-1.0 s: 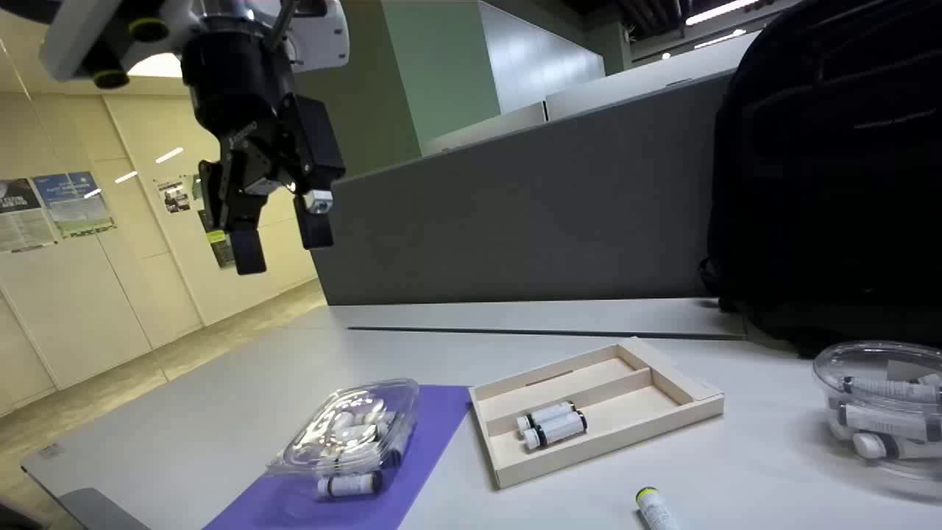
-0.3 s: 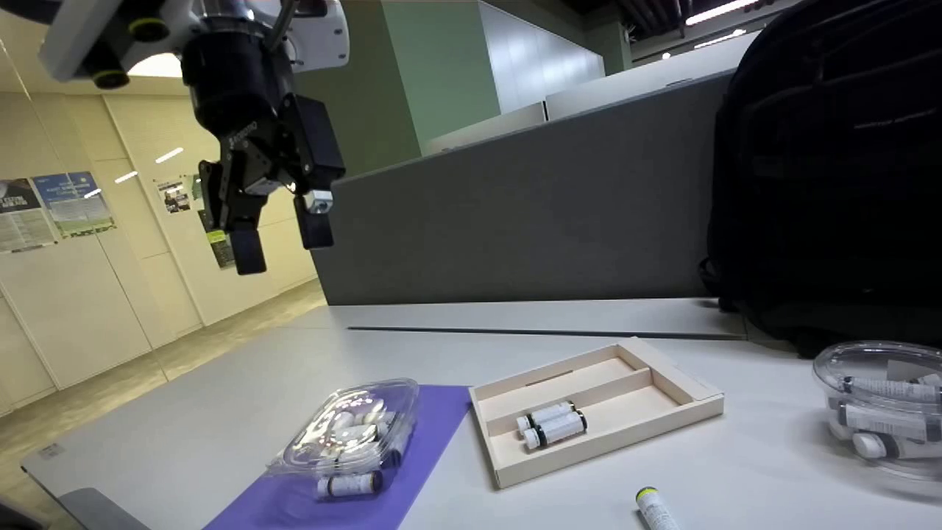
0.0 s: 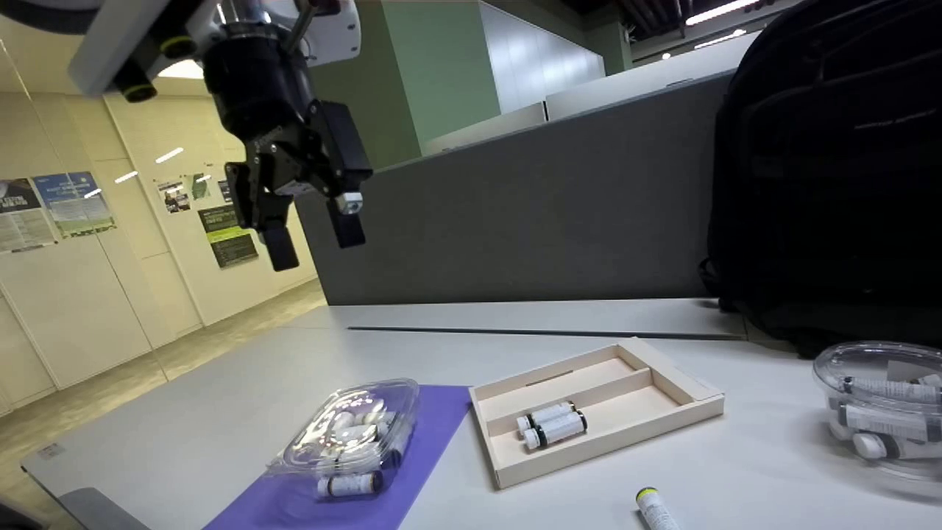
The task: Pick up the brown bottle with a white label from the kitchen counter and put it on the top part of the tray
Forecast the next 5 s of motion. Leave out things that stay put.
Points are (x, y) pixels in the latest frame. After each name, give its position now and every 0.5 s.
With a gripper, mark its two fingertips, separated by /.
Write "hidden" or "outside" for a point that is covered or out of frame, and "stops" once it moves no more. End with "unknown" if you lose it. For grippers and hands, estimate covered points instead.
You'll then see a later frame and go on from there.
brown bottle with white label: (661, 518) (661, 518) (661, 518) (661, 518) (661, 518) (661, 518) (671, 509) (666, 494) (669, 493) (675, 493) (660, 494)
gripper: (352, 245)/(289, 267) (463, 318)/(387, 313) (529, 384)/(426, 378) (603, 389)/(494, 398) (712, 502)/(586, 508) (758, 518)/(640, 519) (732, 511)/(668, 511) (685, 490)/(664, 491) (699, 479)/(632, 483) (698, 476)/(616, 482) (674, 492)/(640, 494)

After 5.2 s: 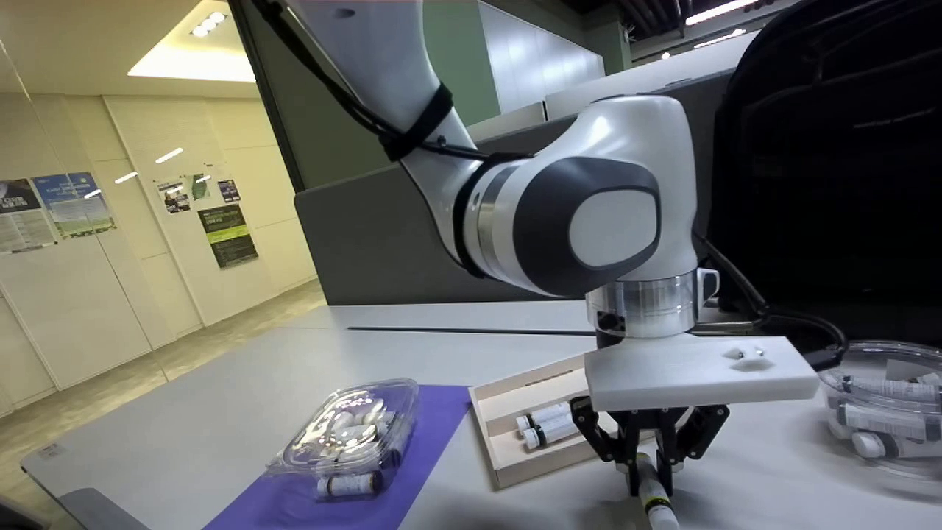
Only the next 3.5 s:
brown bottle with white label: (653, 495) (616, 390) (597, 348) (565, 342) (534, 349) (533, 372) (536, 386) (539, 390)
gripper: (665, 491)/(639, 492) (632, 399)/(608, 400) (618, 333)/(597, 334) (565, 344)/(548, 345) (549, 347)/(533, 347) (548, 373)/(532, 371) (553, 381)/(526, 378) (563, 349)/(510, 345)

